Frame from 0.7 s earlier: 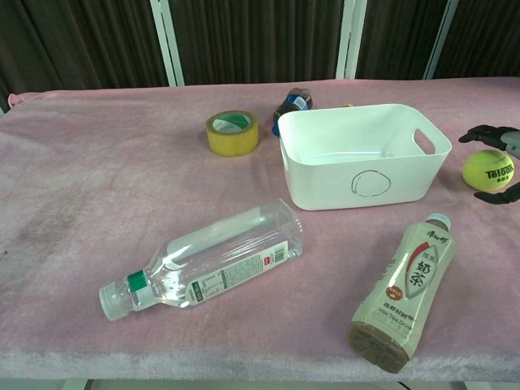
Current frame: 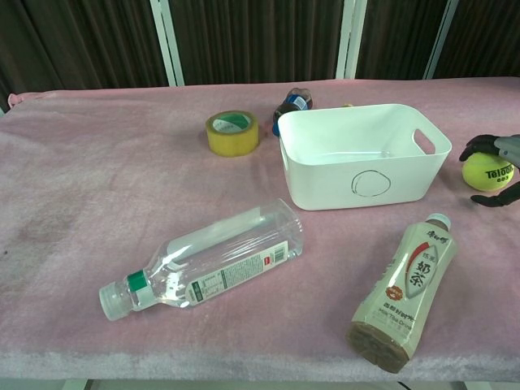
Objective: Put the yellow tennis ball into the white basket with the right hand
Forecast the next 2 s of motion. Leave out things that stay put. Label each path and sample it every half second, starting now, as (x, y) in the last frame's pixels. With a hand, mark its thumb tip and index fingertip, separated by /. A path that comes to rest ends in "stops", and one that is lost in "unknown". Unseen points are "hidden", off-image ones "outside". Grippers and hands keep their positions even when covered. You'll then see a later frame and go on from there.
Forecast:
yellow tennis ball: (488, 171) (518, 157) (490, 89) (393, 130) (375, 150)
right robot hand: (471, 197)/(460, 159) (496, 167)/(490, 158) (461, 102)/(457, 93) (354, 146)/(351, 58) (432, 192)/(423, 94)

